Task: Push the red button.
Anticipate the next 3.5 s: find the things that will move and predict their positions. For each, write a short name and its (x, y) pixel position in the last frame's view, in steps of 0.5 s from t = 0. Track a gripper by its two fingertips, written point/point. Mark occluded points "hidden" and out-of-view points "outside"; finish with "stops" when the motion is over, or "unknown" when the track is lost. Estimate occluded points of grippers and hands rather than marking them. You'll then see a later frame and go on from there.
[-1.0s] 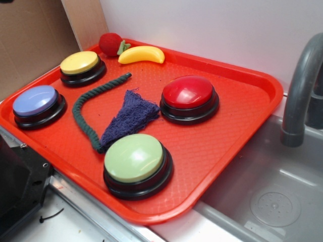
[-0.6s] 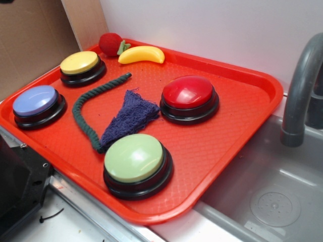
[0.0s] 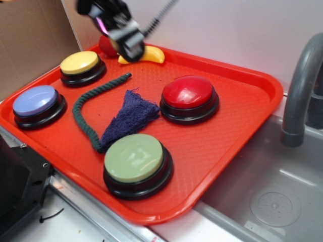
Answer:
robot's right gripper: (119, 37)/(139, 54) (154, 60)/(171, 79) (158, 61)/(176, 78) (171, 73)/(193, 87) (175, 82)/(196, 97) (169, 83)/(190, 99) (161, 66)/(182, 80) (148, 49)/(170, 62)

